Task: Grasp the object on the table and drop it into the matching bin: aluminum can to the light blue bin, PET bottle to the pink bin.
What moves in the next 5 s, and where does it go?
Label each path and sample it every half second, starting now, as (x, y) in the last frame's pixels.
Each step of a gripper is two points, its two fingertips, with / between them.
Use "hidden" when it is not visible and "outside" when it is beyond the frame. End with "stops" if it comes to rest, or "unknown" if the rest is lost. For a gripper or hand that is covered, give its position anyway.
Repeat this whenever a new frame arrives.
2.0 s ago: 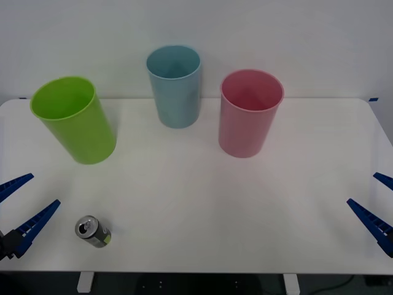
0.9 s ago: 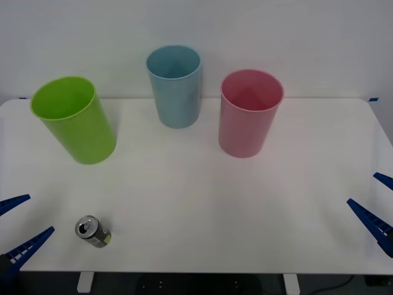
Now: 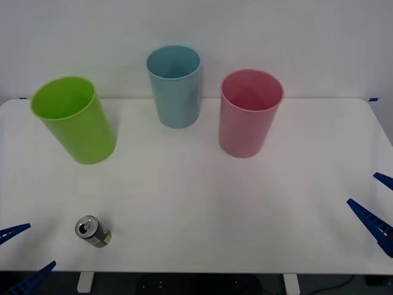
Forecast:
black aluminum can: (93, 232) (93, 232) (93, 232) (93, 232) (93, 232) (93, 232) (93, 232) (93, 230) (93, 227) (92, 212) (93, 189)
robot's left gripper: (53, 262)/(29, 228) (64, 269)/(42, 237) (78, 265)/(55, 235) (93, 259)/(69, 232) (106, 250)/(81, 225) (112, 241)/(88, 217) (117, 237)/(93, 213) (112, 230)/(99, 217) (106, 222)/(105, 220) (105, 209)/(103, 207) (105, 184)/(104, 183)

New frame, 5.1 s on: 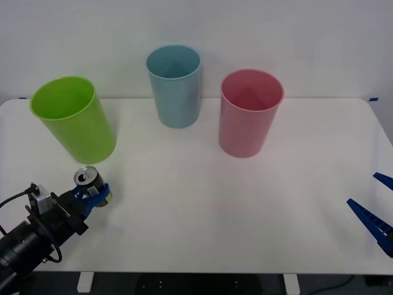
black aluminum can: (93, 186) (100, 164) (114, 141) (128, 112) (142, 83) (151, 63) (156, 49) (161, 36) (165, 29) (169, 27) (170, 25)
robot's left gripper: (106, 181)/(104, 180) (113, 158)/(111, 157) (126, 134)/(124, 133) (138, 106)/(136, 105) (156, 75)/(154, 74) (157, 51)/(155, 50) (169, 36)/(167, 36) (172, 30)/(169, 29) (174, 26)/(171, 25) (176, 23)/(173, 23) (176, 22)/(173, 21)

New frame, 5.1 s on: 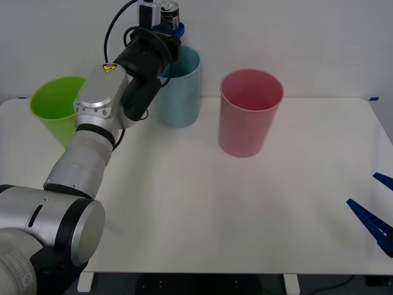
robot's left gripper: (176, 22)/(172, 21) (189, 25)/(158, 18) (189, 28)/(154, 22) (182, 34)/(150, 29) (169, 48)/(138, 43) (155, 75)/(127, 62) (140, 102)/(114, 82) (121, 134)/(100, 104) (98, 151)/(78, 118) (67, 168)/(42, 132) (56, 186)/(28, 151)

